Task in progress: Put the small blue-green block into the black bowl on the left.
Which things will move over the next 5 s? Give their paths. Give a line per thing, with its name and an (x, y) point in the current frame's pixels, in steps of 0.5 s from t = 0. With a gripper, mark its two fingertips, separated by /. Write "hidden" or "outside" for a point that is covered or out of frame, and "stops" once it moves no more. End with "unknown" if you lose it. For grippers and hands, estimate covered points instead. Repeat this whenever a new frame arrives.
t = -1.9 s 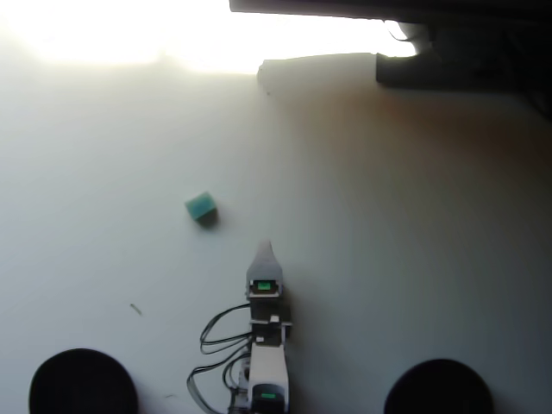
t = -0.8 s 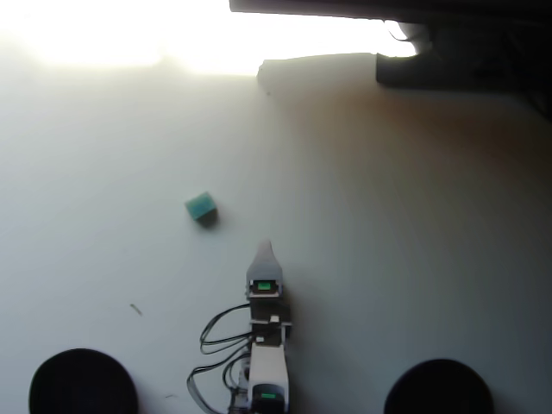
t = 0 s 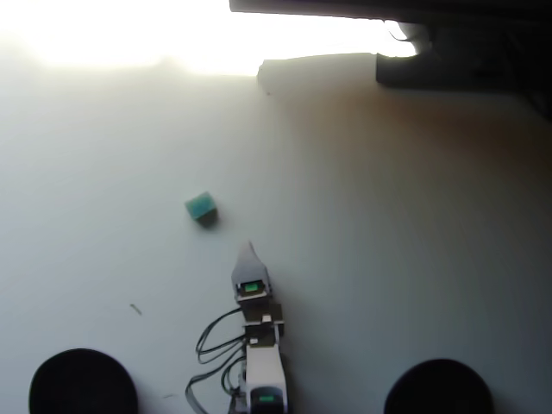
small blue-green block: (201, 207) (201, 207) (200, 205) (199, 203) (199, 198) (123, 235) (95, 333) hidden (82, 410) stops
gripper: (247, 234)/(251, 261) (219, 234)/(231, 262) (199, 211)/(212, 238) (189, 195)/(201, 221) (192, 204)/(196, 213) (122, 244)/(129, 251) (70, 373)/(81, 373) (71, 400)/(104, 394) (78, 327)/(112, 335) (190, 243)/(206, 272) (254, 253)/(255, 284)

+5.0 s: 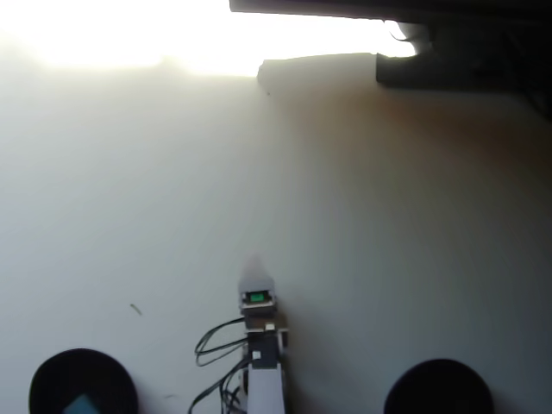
gripper: (254, 253)/(255, 284) (272, 241)/(268, 269) stops

